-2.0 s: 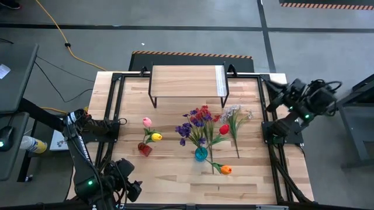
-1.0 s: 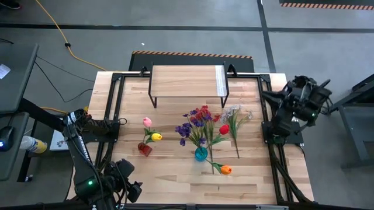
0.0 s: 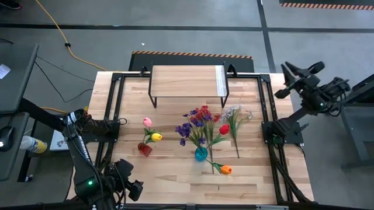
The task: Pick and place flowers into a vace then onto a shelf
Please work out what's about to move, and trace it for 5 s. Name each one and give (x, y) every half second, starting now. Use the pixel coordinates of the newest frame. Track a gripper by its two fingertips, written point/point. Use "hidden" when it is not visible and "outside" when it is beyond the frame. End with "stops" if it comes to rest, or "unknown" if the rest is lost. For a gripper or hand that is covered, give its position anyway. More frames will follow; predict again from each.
robot's left gripper: (131, 175)/(143, 183) (131, 175)/(143, 183) (131, 175)/(144, 183) (131, 176)/(144, 183) (132, 177)/(144, 183) (132, 177)/(144, 184) (134, 175)/(146, 182) (133, 173)/(145, 181) (134, 177)/(146, 184) (137, 183)/(149, 190) (138, 183)/(149, 190)
robot's right gripper: (281, 64)/(284, 62) (293, 53)/(295, 51) (294, 49)/(296, 46) (290, 49)/(292, 46) (284, 58)/(286, 56) (272, 84)/(274, 81) (277, 93)/(279, 89) (281, 97)/(282, 93) (297, 111)/(299, 106) (277, 91)/(279, 88) (276, 78)/(278, 75)

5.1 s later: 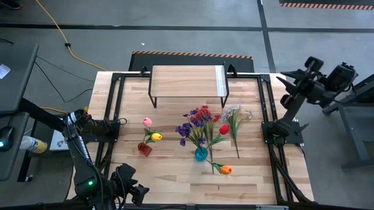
robot's left gripper: (138, 183)/(149, 190) (138, 182)/(149, 190) (137, 183)/(149, 190) (133, 185)/(145, 193) (131, 187)/(142, 198) (127, 189)/(138, 201) stops
robot's right gripper: (276, 77)/(278, 74) (274, 73)/(276, 70) (273, 73)/(275, 70) (268, 80)/(270, 77) (261, 70)/(263, 68) (258, 63)/(261, 61) (254, 62)/(257, 60) (276, 48)/(280, 47) (280, 36)/(283, 34) (267, 48)/(269, 45) (253, 86)/(254, 83)

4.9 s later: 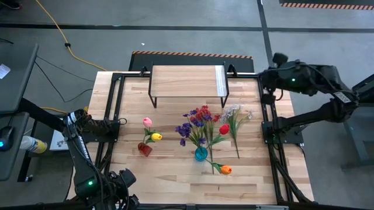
robot's right gripper: (254, 79)/(255, 76) (253, 106)/(253, 103) (248, 109)/(249, 106) (242, 119)/(242, 117) (241, 120)/(241, 117) (242, 130)/(242, 128) (237, 124)/(239, 123) (237, 124)/(239, 123) (237, 124)/(238, 123) (235, 126)/(240, 123) (228, 127)/(234, 125)

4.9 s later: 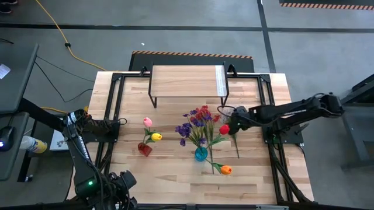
white flower bunch: (235, 124) (236, 125) (238, 126) (240, 128) (245, 130) (246, 121) (242, 105) (256, 85) (258, 96) (252, 117) (237, 127)
robot's left gripper: (127, 191)/(137, 204) (125, 192)/(135, 205) (125, 192)/(135, 205) (125, 191)/(133, 206) (119, 195)/outside stops
robot's right gripper: (230, 127)/(237, 125) (229, 129)/(236, 127) (232, 128)/(236, 127) (241, 131)/(242, 131) (244, 133)/(245, 133) (245, 127)/(245, 127) (237, 110)/(237, 110) (250, 87)/(250, 87) (252, 98)/(252, 98) (251, 128)/(251, 128) (222, 139)/(222, 139)

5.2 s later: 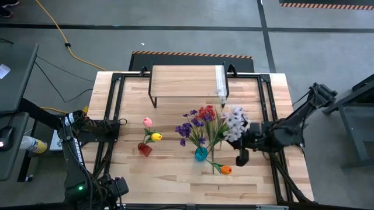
white flower bunch: (229, 127) (223, 129) (217, 131) (212, 132) (210, 133) (205, 136) (203, 138) (204, 143) (205, 148) stops
purple flower bunch: (193, 130) (193, 130) (193, 130) (192, 131) (191, 135) (189, 144) (188, 145) (188, 147) (190, 150) stops
orange tulip: (220, 167) (220, 168) (220, 169) (219, 168) (220, 169) (221, 172) (222, 170) (225, 168) (228, 171) (229, 170) (231, 168)
robot's right gripper: (218, 134)/(218, 134) (212, 140)/(212, 140) (209, 139)/(209, 139) (205, 138)/(205, 138) (203, 141)/(203, 141) (201, 145)/(202, 142) (198, 149)/(200, 143) (202, 151)/(203, 141) (204, 163)/(203, 151) (206, 165)/(204, 153) (210, 161)/(209, 150)

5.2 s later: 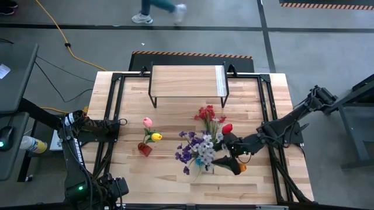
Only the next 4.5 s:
robot's right gripper: (211, 163)/(209, 152) (212, 165)/(209, 155) (214, 167)/(209, 157) (215, 168)/(209, 159) (216, 167)/(211, 160) (218, 168)/(211, 161) (224, 168)/(214, 162) (258, 156)/(241, 146) (247, 114)/(244, 101) (240, 109)/(243, 101)

